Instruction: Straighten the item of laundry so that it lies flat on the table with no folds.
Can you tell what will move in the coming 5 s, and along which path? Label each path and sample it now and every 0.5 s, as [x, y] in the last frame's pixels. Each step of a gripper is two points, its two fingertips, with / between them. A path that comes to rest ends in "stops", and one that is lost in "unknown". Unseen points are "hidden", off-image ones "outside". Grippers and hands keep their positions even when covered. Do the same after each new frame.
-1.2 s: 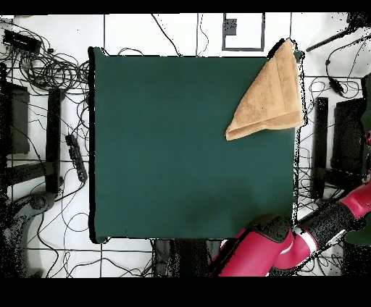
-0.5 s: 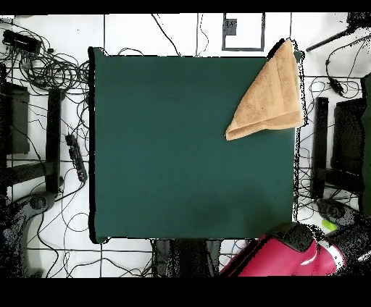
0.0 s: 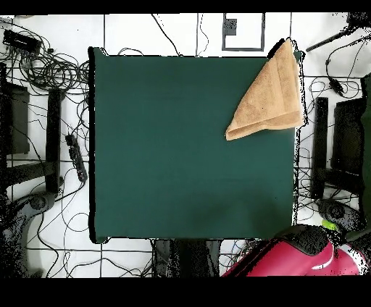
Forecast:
gripper: outside outside outside outside outside outside [347, 77]/[347, 77] [319, 71]/[319, 71] [352, 81]/[352, 81] outside [356, 71]/[356, 71]

